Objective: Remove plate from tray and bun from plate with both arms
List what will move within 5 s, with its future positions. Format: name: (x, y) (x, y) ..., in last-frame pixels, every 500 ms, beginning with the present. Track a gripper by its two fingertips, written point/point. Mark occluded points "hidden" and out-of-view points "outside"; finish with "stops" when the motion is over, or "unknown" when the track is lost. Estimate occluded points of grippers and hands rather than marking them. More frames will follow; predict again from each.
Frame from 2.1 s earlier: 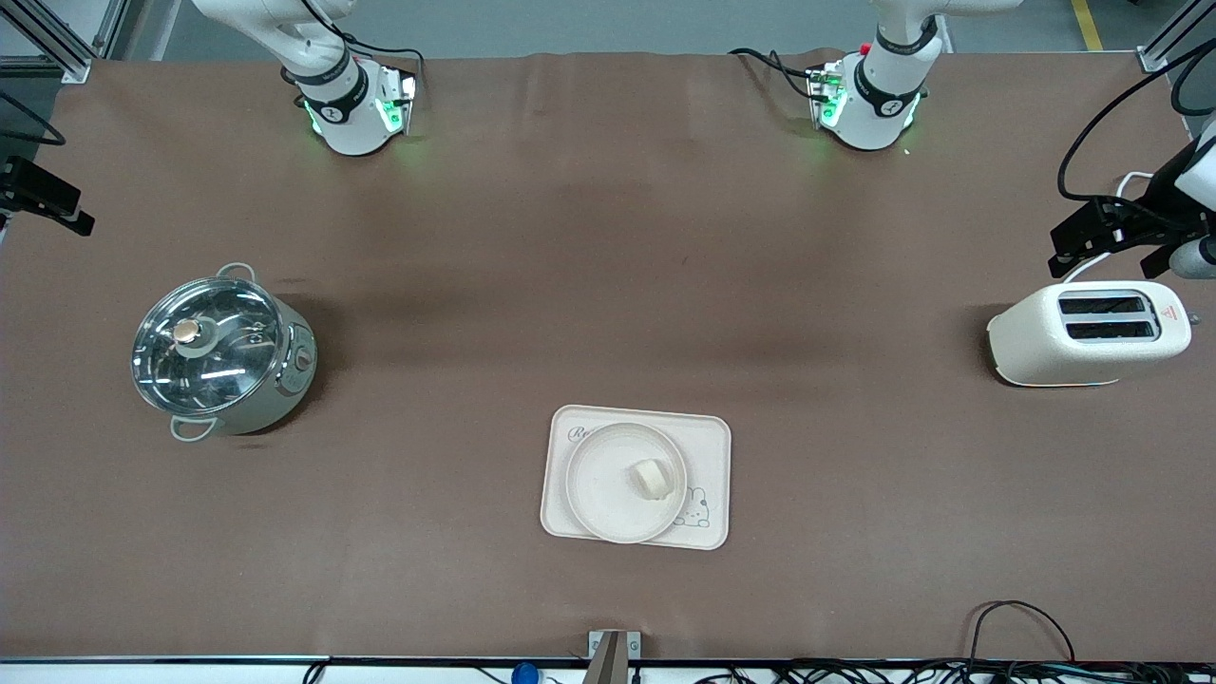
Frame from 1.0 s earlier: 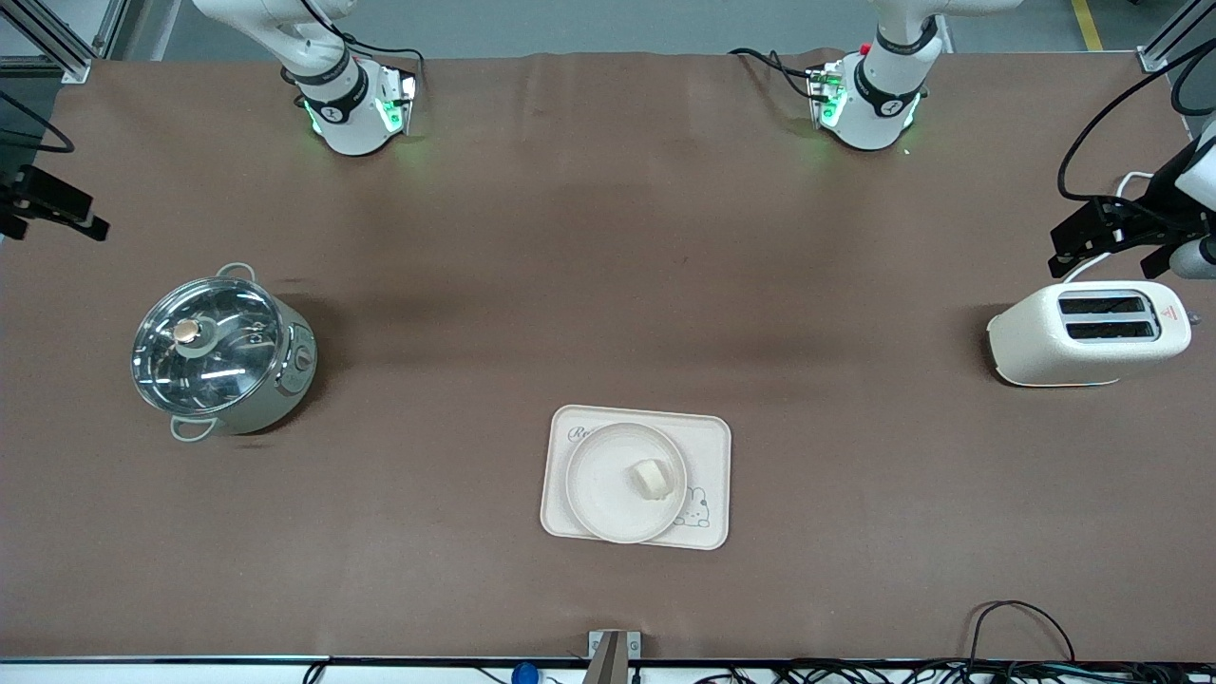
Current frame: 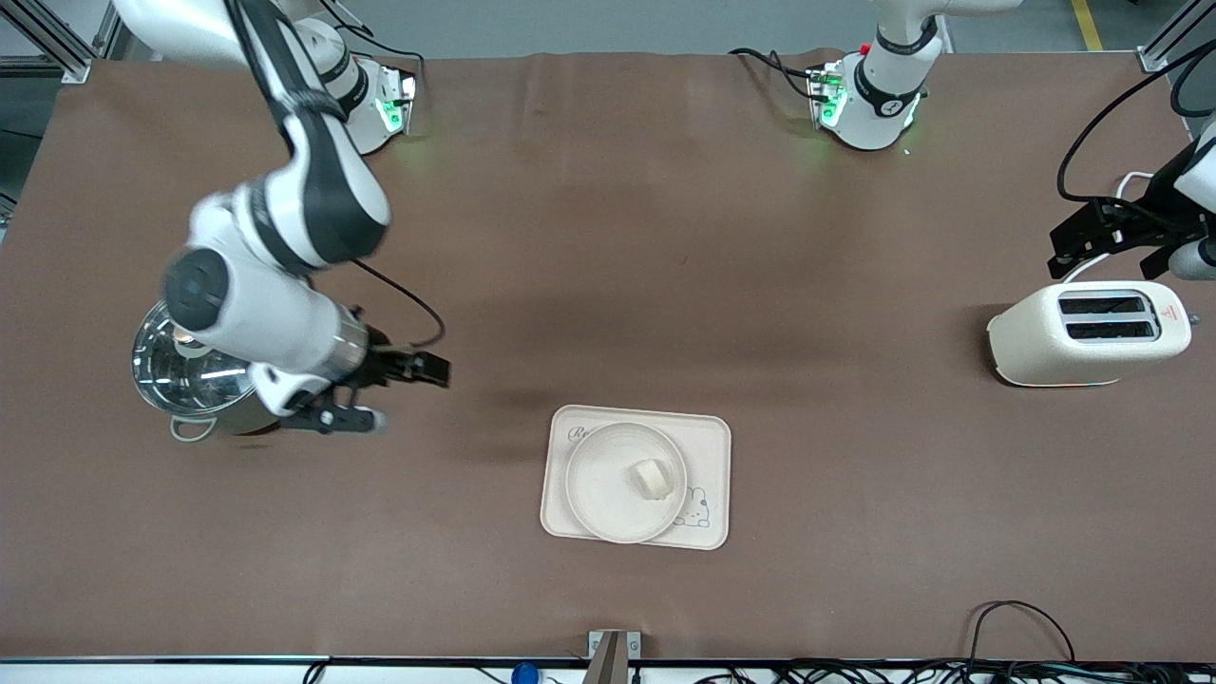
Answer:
round white plate: (625, 483) (625, 483) (625, 483) (625, 483) (629, 478) (636, 469) (646, 403) (638, 353) stops
small white bun: (650, 479) (650, 479) (650, 479) (650, 479) (654, 474) (661, 465) (671, 399) (661, 350) stops
robot's left gripper: (1055, 273)/(1141, 273) (1054, 273)/(1140, 273) (1054, 273)/(1140, 273) (1054, 273)/(1140, 273) (1054, 273)/(1140, 273) (1054, 273)/(1140, 273) (1054, 273)/(1140, 273) (1054, 273)/(1140, 273) (1054, 273)/(1139, 273) (1028, 265)/(1108, 262) (867, 289)/(935, 276)
robot's right gripper: (384, 379)/(441, 380) (486, 437)/(533, 446) (530, 465)/(566, 473) (554, 472)/(581, 478) (577, 470)/(581, 470) (579, 471)/(583, 471) (595, 397)/(599, 398) (584, 337)/(587, 337) (582, 343)/(585, 343) (582, 345)/(597, 345) (558, 344)/(603, 348)

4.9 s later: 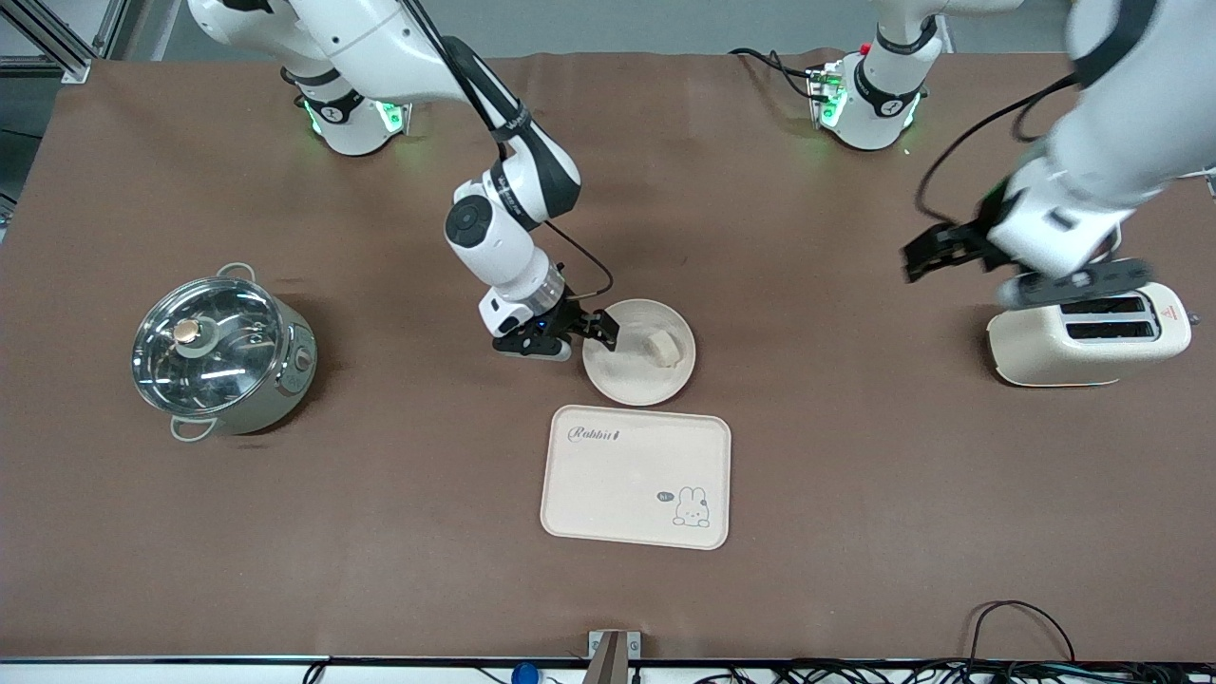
small white bun: (663, 348) (663, 348) hidden hidden hidden hidden hidden (840, 405) (828, 410) (823, 430) (816, 433)
robot's left gripper: (916, 275)/(988, 265) (750, 340)/(808, 323) (661, 368)/(708, 347) (642, 367)/(685, 347) (638, 359)/(674, 342) (654, 356)/(659, 354) (764, 359)/(768, 358) (844, 397)/(848, 397) (819, 405)/(847, 402) (857, 415)/(911, 410) (877, 407)/(934, 403)
robot's right gripper: (571, 345)/(610, 348) (482, 352)/(532, 353) (352, 324)/(411, 326) (208, 320)/(272, 315) (63, 278)/(139, 274) (3, 243)/(91, 238) stops

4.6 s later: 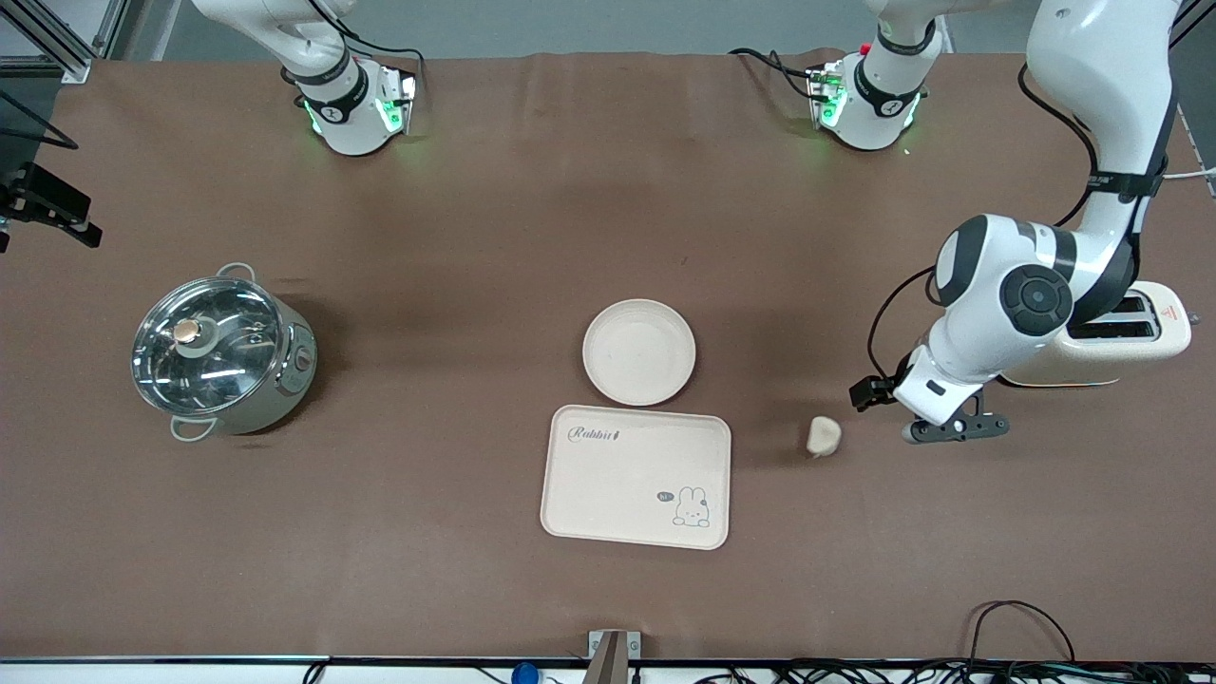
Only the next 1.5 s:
small white bun: (823, 435) (814, 432) (805, 429) (796, 426)
robot's left gripper: (862, 408)/(917, 403) (893, 407)/(953, 404) (1020, 309)/(1105, 304) (1043, 258)/(1128, 254)

